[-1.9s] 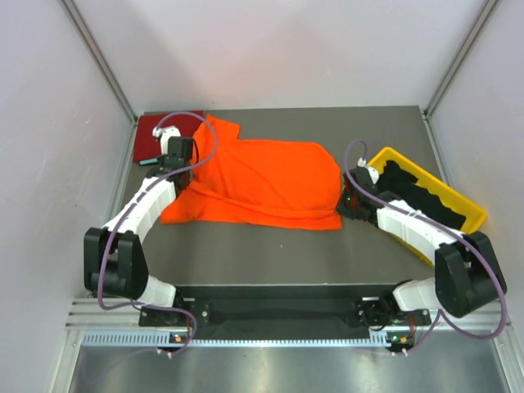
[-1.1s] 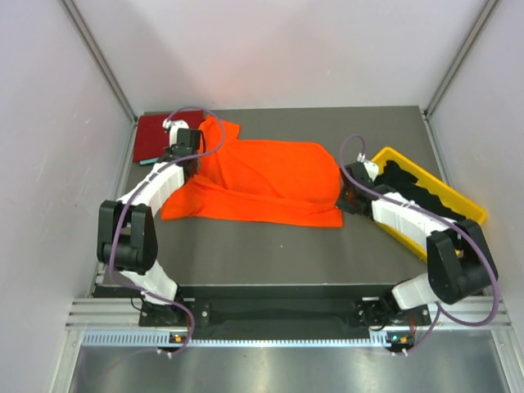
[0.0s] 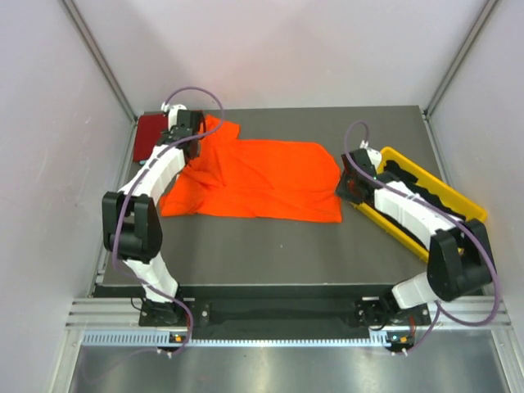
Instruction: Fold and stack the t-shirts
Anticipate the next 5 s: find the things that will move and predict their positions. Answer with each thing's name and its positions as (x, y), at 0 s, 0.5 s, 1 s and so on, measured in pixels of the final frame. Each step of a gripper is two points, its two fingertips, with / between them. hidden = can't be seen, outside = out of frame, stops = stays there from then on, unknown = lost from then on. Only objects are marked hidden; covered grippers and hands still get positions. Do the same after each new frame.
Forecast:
robot's left gripper: (174, 157)/(186, 154) (170, 195)/(181, 188) (161, 212)/(172, 201) (162, 220)/(171, 209) (160, 209)/(160, 209) (151, 210)/(158, 202) (156, 215)/(161, 207) (159, 216)/(164, 209) (152, 213)/(152, 213) (156, 219)/(161, 212) (165, 222)/(170, 215)
robot's right gripper: (339, 193)/(346, 196) (332, 215)/(340, 220) (332, 219)/(340, 224) (335, 219)/(339, 222) (340, 221)/(340, 221) (340, 226)/(340, 226) (339, 227)/(339, 227) (339, 227)/(339, 227) (341, 226)/(341, 226) (344, 234)/(344, 234) (343, 234)/(343, 234)

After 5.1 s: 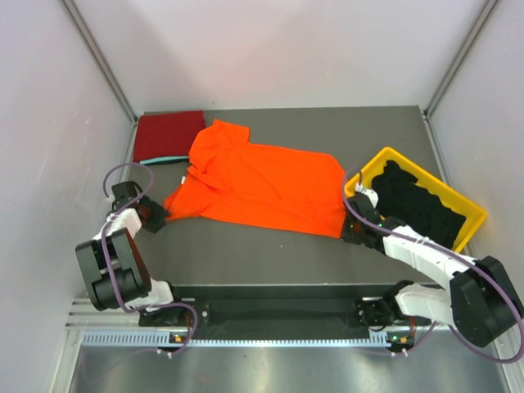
orange t-shirt: (257, 184) (257, 184) (256, 191) (254, 198) stops
robot's left gripper: (165, 223)/(170, 215) (163, 215)/(163, 215) (153, 220)/(153, 220) (147, 228)/(150, 225) (170, 185)/(177, 182) (158, 180)/(162, 175) (164, 178)/(167, 174) (167, 185)/(170, 181) (164, 187)/(167, 184) (158, 200)/(159, 199) (153, 206)/(154, 205)
robot's right gripper: (343, 235)/(343, 235) (344, 235)/(344, 235) (347, 239)/(347, 239) (343, 250)/(345, 250) (326, 234)/(333, 235) (234, 179)/(244, 178) (210, 194)/(218, 193) (208, 198)/(216, 196) (215, 198)/(215, 198) (221, 192)/(221, 192) (227, 197)/(227, 197)

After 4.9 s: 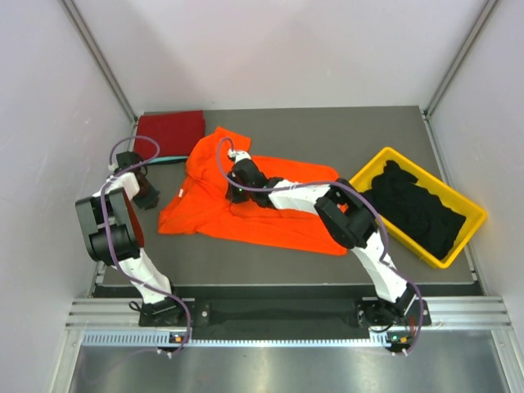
robot's left gripper: (154, 206)/(155, 205) (152, 203)/(154, 201) (162, 210)/(165, 208) (172, 210)/(178, 207) (182, 206)/(182, 206) (182, 198)/(183, 198) (187, 197)/(192, 196) (190, 197)/(196, 196) (192, 199)/(198, 198) (197, 193)/(197, 193) (194, 191)/(194, 191)
robot's right gripper: (227, 197)/(227, 197) (230, 199)/(230, 199) (232, 199)/(232, 199) (232, 198)/(232, 198) (233, 199)/(233, 199) (233, 196)/(233, 196) (233, 196)/(233, 196) (233, 195)/(233, 195) (233, 196)/(233, 196) (235, 199)/(235, 199) (238, 197)/(238, 197)

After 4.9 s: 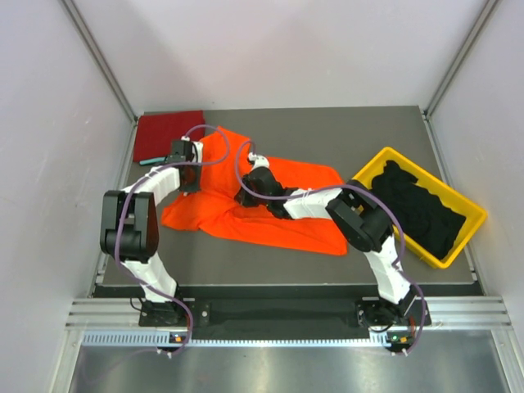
robot's left gripper: (194, 191)/(194, 191) (191, 190)/(196, 190) (176, 184)/(181, 182) (165, 215)/(173, 209) (165, 221)/(173, 214) (166, 223)/(172, 217) (163, 220)/(169, 214) (159, 219)/(165, 214) (151, 219)/(157, 213) (150, 201)/(157, 194) (180, 201)/(186, 196)
robot's right gripper: (236, 197)/(236, 197) (238, 196)/(244, 196) (222, 179)/(228, 177) (217, 187)/(223, 185) (213, 185)/(219, 181) (213, 185)/(218, 182) (214, 184)/(214, 184) (215, 182)/(215, 182) (213, 180)/(216, 178) (248, 174)/(254, 173) (323, 227)/(326, 227)

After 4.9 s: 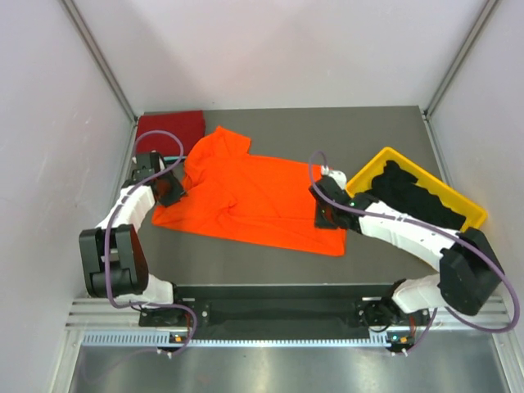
robot's left gripper: (180, 199)/(187, 195) (174, 209)/(181, 205) (164, 216)/(171, 212) (157, 211)/(165, 206) (162, 210)/(169, 204) (187, 192)/(195, 187) (181, 195)/(189, 192) (166, 186)/(173, 181) (173, 194)/(178, 190) (173, 193)/(173, 193) (170, 193)/(170, 193)
robot's right gripper: (317, 221)/(321, 221) (338, 240)/(343, 241) (348, 250)/(348, 250) (336, 249)/(342, 250) (316, 223)/(324, 223) (257, 186)/(265, 183) (219, 182)/(227, 179) (213, 184)/(219, 181) (207, 188)/(212, 185) (208, 186)/(213, 183) (212, 183)/(212, 183)

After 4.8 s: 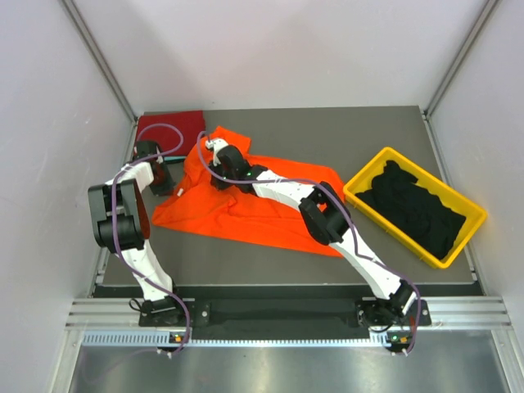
robot's left gripper: (171, 194)/(171, 194) (169, 194)/(169, 194) (166, 194)/(166, 194) (157, 185)/(161, 183) (146, 190)/(146, 190) (161, 207)/(161, 207) (158, 216)/(158, 216) (156, 219)/(156, 219) (151, 219)/(151, 219) (144, 202)/(146, 201) (171, 190)/(174, 188)
robot's right gripper: (211, 184)/(211, 184) (214, 180)/(214, 180) (214, 175)/(214, 175) (216, 176)/(216, 176) (219, 181)/(219, 181) (217, 180)/(217, 180) (217, 179)/(217, 179) (217, 179)/(217, 179) (219, 180)/(219, 180) (227, 168)/(236, 167) (239, 192)/(250, 195)

